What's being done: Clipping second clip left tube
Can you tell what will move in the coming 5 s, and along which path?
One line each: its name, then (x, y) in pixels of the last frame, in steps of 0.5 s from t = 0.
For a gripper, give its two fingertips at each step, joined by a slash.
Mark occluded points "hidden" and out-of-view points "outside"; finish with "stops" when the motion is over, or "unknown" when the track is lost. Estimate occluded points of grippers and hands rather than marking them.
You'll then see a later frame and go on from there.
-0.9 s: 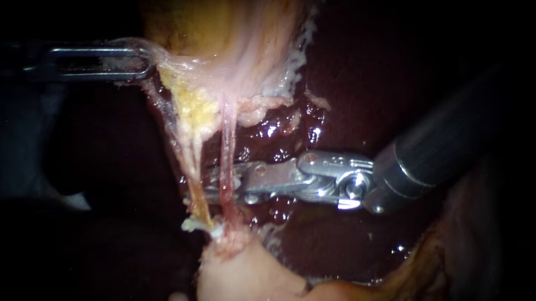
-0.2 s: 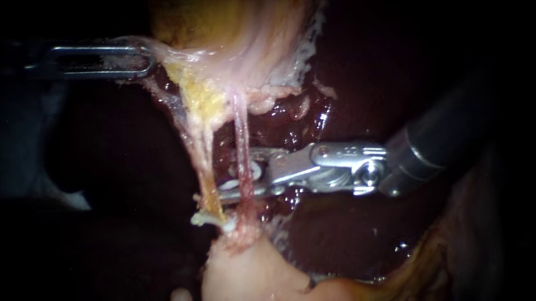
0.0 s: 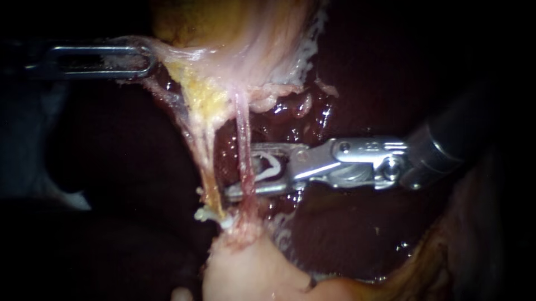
white surgical clip: (259, 171) (286, 174) (294, 187) (271, 203) (258, 195) (239, 193) (220, 202) (209, 210) (205, 224) (205, 235) (203, 234)
pale closed surgical clip: (214, 217) (214, 216) (214, 215) (213, 215) (212, 214) (211, 213) (209, 214) (207, 217) (205, 230) (204, 240) (204, 241)
yellowish tissue tube: (209, 175) (209, 174) (209, 174) (208, 174) (208, 173) (207, 173) (207, 174) (205, 175) (204, 181) (202, 186) (202, 187)
right gripper: (241, 151)/(225, 192) (261, 153)/(254, 200) (262, 167)/(262, 218) (239, 183)/(235, 233) (230, 177)/(224, 221) (213, 178)/(207, 221) (195, 187)/(191, 231) (183, 197)/(179, 239) (176, 212)/(172, 254) (173, 222)/(170, 265) (172, 226)/(169, 255)

